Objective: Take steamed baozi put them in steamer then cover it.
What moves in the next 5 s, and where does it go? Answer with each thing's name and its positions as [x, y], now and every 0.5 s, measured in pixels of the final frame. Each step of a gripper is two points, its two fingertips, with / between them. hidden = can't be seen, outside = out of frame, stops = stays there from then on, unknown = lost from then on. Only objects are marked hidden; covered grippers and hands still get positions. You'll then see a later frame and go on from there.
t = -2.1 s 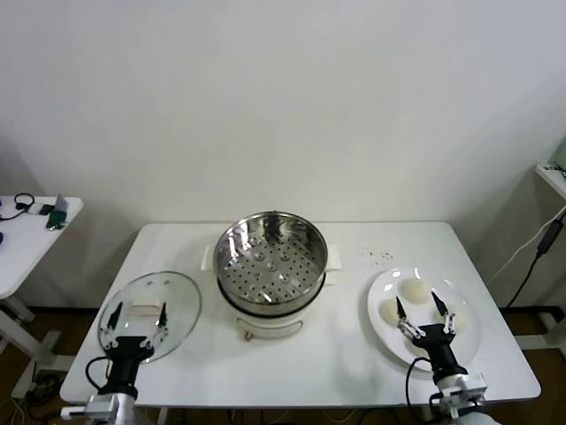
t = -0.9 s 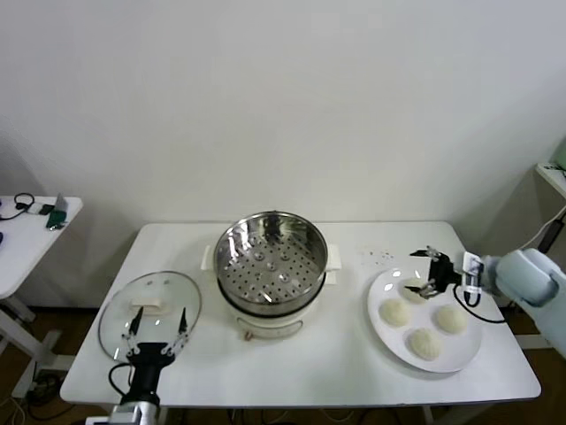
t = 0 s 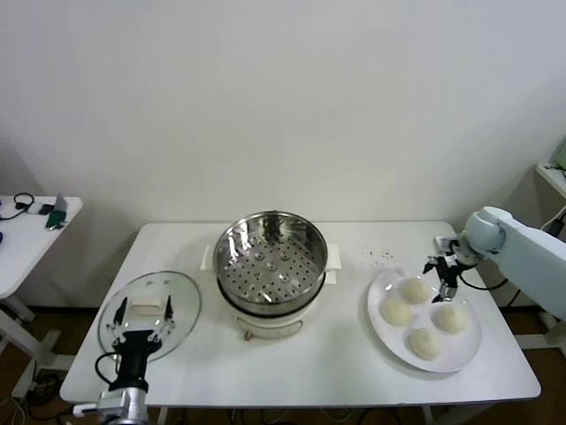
white baozi: [415, 290] [414, 290] [412, 290] [409, 276] [380, 229] [318, 209] [282, 227] [274, 241] stops
robot's left gripper: [127, 295]/[170, 294] [123, 295]/[166, 293] [122, 298]/[165, 296] [120, 302]/[163, 299] [125, 303]/[167, 300] [127, 304]/[168, 302] [126, 305]/[167, 302] [129, 301]/[170, 299] [130, 300]/[172, 298] [135, 298]/[176, 297] [140, 297]/[181, 297]
robot's right gripper: [425, 277]/[433, 306] [418, 280]/[428, 308] [417, 281]/[425, 304] [405, 257]/[416, 279] [355, 211]/[378, 229] [293, 210]/[320, 217] [264, 232]/[291, 235] [262, 243]/[291, 245] [264, 237]/[295, 239] [299, 202]/[328, 220] [384, 218]/[399, 249]

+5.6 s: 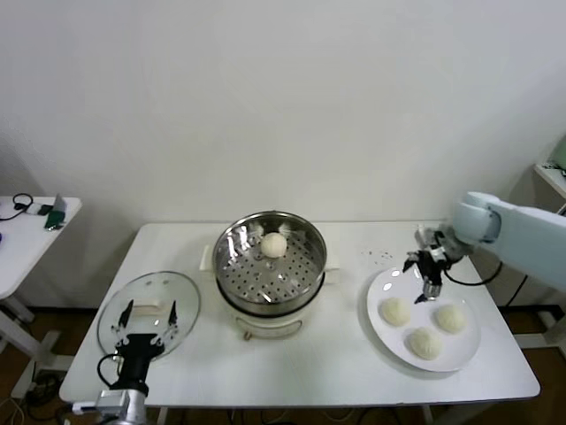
white baozi: [394, 311] [394, 311] [394, 311] [394, 311] [386, 264] [351, 245] [297, 246] [253, 251] [249, 269] stops
robot's right gripper: [408, 284]/[419, 315] [402, 295]/[410, 326] [396, 300]/[403, 329] [399, 301]/[405, 327] [392, 252]/[396, 277] [335, 198]/[338, 223] [275, 217]/[278, 242] [252, 249]/[257, 273] [251, 259]/[258, 287] [260, 243]/[267, 272] [336, 236]/[348, 266]

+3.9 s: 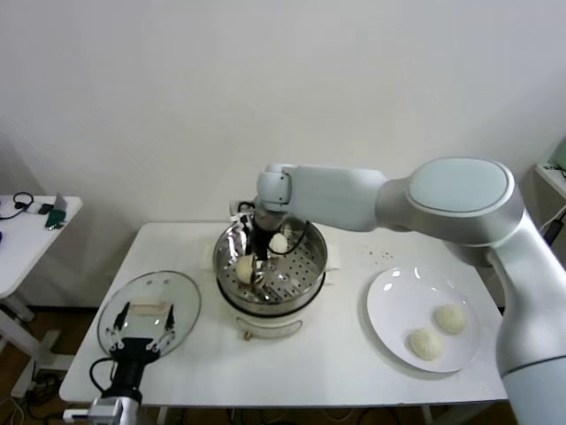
white baozi: [425, 344] [425, 344] [425, 344] [425, 344] [425, 344] [426, 344] [427, 343] [418, 333] [383, 296] [348, 259] [319, 246]
robot's left gripper: [130, 300]/[173, 303] [131, 301]/[173, 303] [135, 300]/[178, 302] [135, 304]/[177, 307] [137, 311]/[179, 314] [136, 316]/[178, 318] [137, 316]/[179, 318] [138, 316]/[179, 318] [139, 315]/[180, 317] [140, 318]/[181, 321] [138, 322]/[179, 325]
robot's right gripper: [251, 259]/[257, 285] [253, 249]/[260, 277] [316, 231]/[327, 261] [394, 269]/[409, 301] [421, 316]/[437, 351] [425, 326]/[440, 360] [425, 329]/[439, 362] [424, 328]/[436, 356] [405, 286]/[426, 309] [351, 236]/[381, 249] [289, 245]/[320, 248]

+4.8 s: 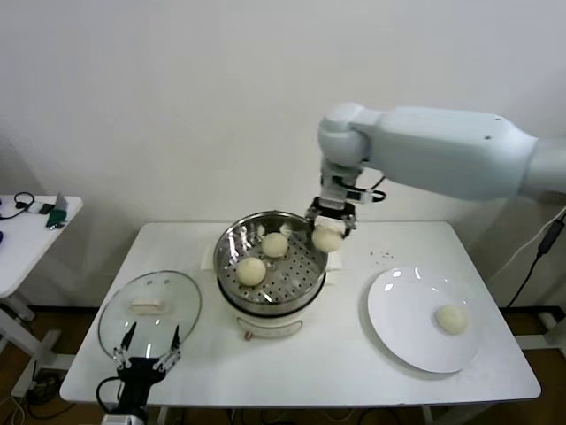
white baozi: [327, 237] [307, 258] [287, 279] [280, 287] stops
white baozi: [450, 319] [450, 319] [450, 319] [450, 319] [450, 319] [450, 319] [450, 319] [450, 319] [448, 319] [451, 316] [402, 284]
robot's right gripper: [309, 235]/[340, 241] [272, 270]/[302, 269] [270, 290]/[300, 287] [266, 289]/[301, 285] [282, 251]/[318, 254] [371, 232]/[397, 257] [437, 279]/[453, 311] [453, 301]/[465, 333] [451, 306]/[462, 337] [452, 309]/[459, 334] [434, 276]/[440, 299]

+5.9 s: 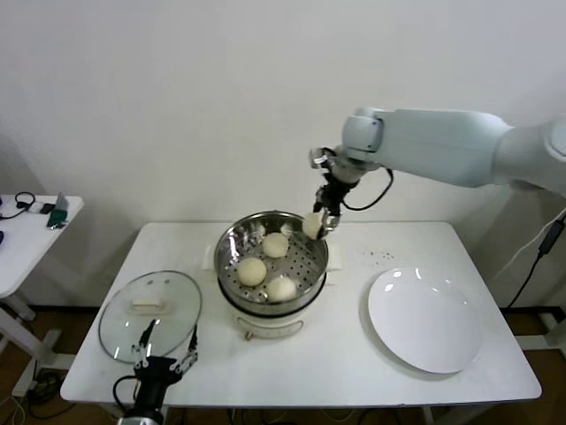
white baozi: [315, 226] [294, 246] [301, 256] [303, 259] stops
robot's left gripper: [157, 318]/[198, 323] [153, 317]/[194, 323] [155, 317]/[195, 322] [156, 315]/[197, 321] [156, 313]/[197, 319] [158, 301]/[199, 309] [151, 291]/[195, 300] [139, 283]/[182, 296] [142, 274]/[164, 296] [150, 286]/[155, 310] [141, 281]/[146, 303]
robot's right gripper: [316, 218]/[320, 241] [299, 239]/[305, 261] [305, 249]/[311, 271] [303, 246]/[310, 273] [301, 219]/[307, 249] [301, 193]/[297, 227] [334, 187]/[315, 218] [367, 206]/[337, 228] [411, 239]/[376, 251] [435, 258]/[399, 266] [447, 268]/[410, 275]

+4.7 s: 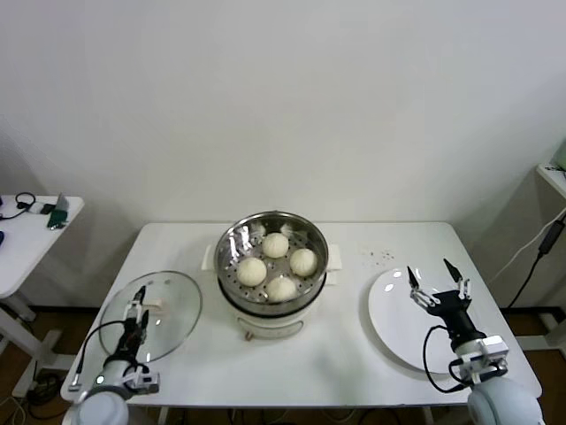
glass lid with white handle: [149, 316] [149, 316] [154, 311] [153, 308] [148, 306] [129, 293] [137, 276] [189, 262] [241, 251] [268, 252] [272, 252]
robot's left gripper: [147, 285]/[151, 309] [141, 278]/[146, 300] [146, 275]/[151, 293] [154, 279]/[156, 285] [150, 278]/[151, 281] [130, 263]/[131, 266] [115, 234]/[117, 237] [175, 226]/[177, 228] [237, 214]/[238, 217] [266, 214]/[267, 217] [271, 216]/[272, 219]
robot's right gripper: [441, 263]/[404, 271] [448, 271]/[411, 278] [446, 277]/[409, 285] [443, 281]/[407, 289] [446, 281]/[409, 289] [448, 278]/[411, 286] [441, 275]/[405, 284] [429, 274]/[395, 283] [439, 278]/[404, 286] [446, 282]/[411, 289] [448, 283]/[413, 290]

